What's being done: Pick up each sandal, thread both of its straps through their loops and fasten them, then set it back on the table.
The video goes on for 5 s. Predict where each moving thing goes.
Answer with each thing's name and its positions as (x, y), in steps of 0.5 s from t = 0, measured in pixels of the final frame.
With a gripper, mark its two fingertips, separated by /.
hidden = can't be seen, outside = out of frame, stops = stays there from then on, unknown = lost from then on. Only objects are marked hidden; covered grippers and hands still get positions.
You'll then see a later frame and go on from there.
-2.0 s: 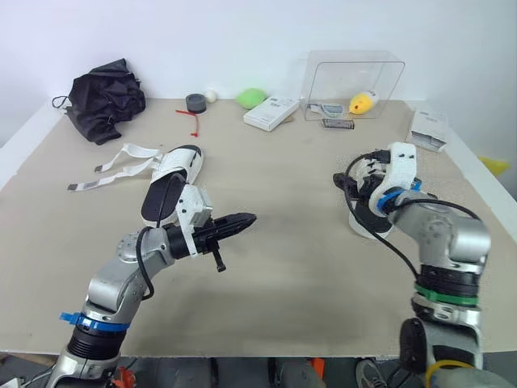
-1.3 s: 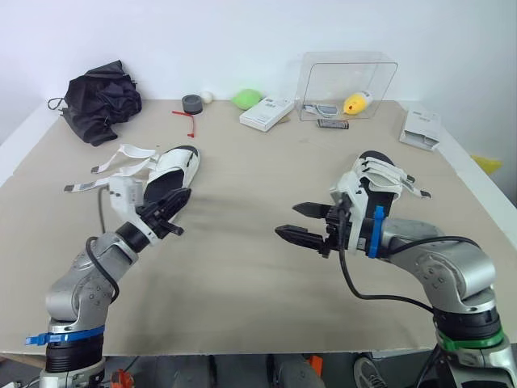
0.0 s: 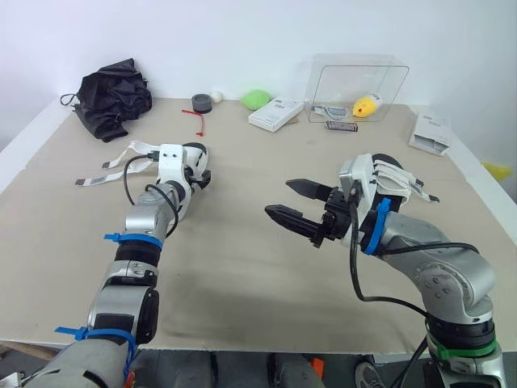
white and black strapped sandal: (176, 181) (175, 182) (207, 208) (216, 229) (225, 251) (229, 258) (229, 255) (229, 252) (227, 253) (225, 255) (225, 257)
left gripper: (197, 166)/(182, 167) (196, 167)/(192, 167) (229, 213)/(227, 211) (235, 242)/(233, 239) (241, 270)/(238, 268) (243, 279)/(241, 277) (244, 276)/(242, 274) (245, 273)/(242, 270) (244, 274)/(242, 271) (243, 277)/(241, 275) (244, 284)/(240, 266)
right gripper: (265, 209)/(285, 183) (266, 209)/(288, 183) (284, 228)/(300, 200) (281, 244)/(291, 227) (277, 260)/(283, 253) (273, 264)/(276, 262) (267, 261)/(270, 261) (261, 258)/(263, 259) (257, 258)/(260, 260) (255, 262)/(258, 264) (255, 263)/(258, 265)

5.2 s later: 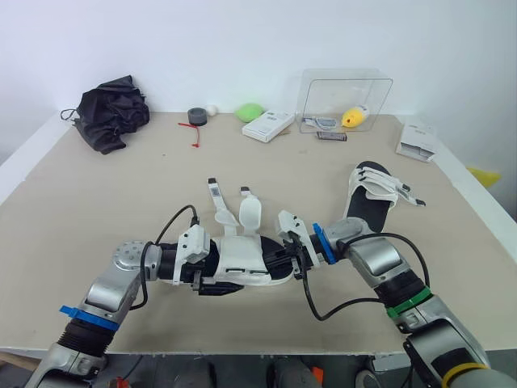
left gripper: (244, 286)/(239, 264) (226, 257)/(221, 241) (208, 213)/(201, 215) (223, 186)/(213, 202) (232, 183)/(226, 193) (235, 169)/(233, 173) (256, 207)/(254, 206) (219, 277)/(223, 264) (201, 319)/(204, 294) (195, 347)/(196, 316) (188, 323)/(187, 306)

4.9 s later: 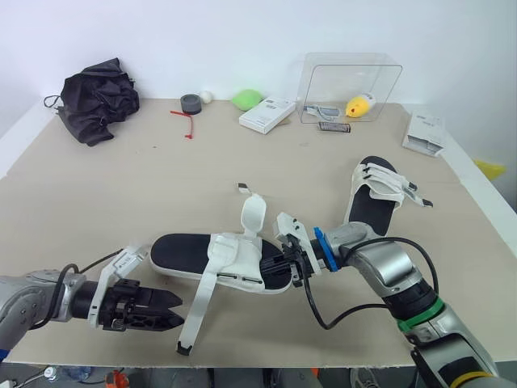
left gripper: (185, 321)/(183, 302) (211, 339)/(208, 327) (220, 275)/(217, 275) (232, 241)/(230, 242) (241, 245)/(238, 246) (240, 255)/(238, 256) (241, 259)/(239, 259) (239, 258)/(237, 257) (237, 270)/(236, 268) (230, 287)/(230, 282) (210, 303)/(213, 285)

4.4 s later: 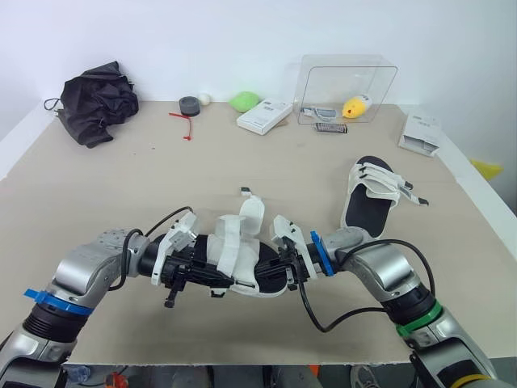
left gripper: (233, 284)/(233, 281) (214, 300)/(216, 284) (194, 315)/(199, 287) (209, 323)/(210, 287) (218, 312)/(218, 304) (218, 325)/(219, 322) (233, 266)/(232, 264) (251, 233)/(249, 231) (254, 227)/(249, 231) (250, 198)/(243, 213) (266, 187)/(256, 205)

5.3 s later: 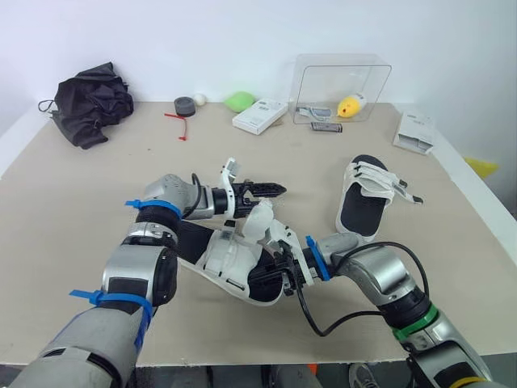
white and black strapped sandal: (221, 259) (221, 260) (219, 257) (217, 261) (214, 264) (213, 264) stops
left gripper: (287, 190)/(271, 208) (276, 197)/(272, 200) (279, 174)/(275, 175) (259, 233)/(250, 226) (238, 290)/(230, 274) (203, 328)/(221, 295) (162, 366)/(191, 314) (199, 335)/(204, 301) (229, 341)/(226, 308) (222, 330)/(221, 327) (233, 268)/(230, 268)

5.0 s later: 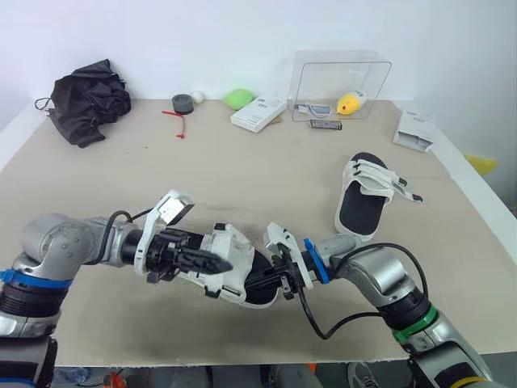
left gripper: (233, 268)/(230, 268) (243, 266)/(240, 267) (250, 267)/(247, 267) (252, 269)/(250, 268) (255, 260)/(252, 261) (250, 273)/(247, 271) (246, 286)/(244, 283) (243, 300)/(244, 278) (232, 298)/(237, 259) (201, 298)/(213, 262) (194, 326)/(201, 287)

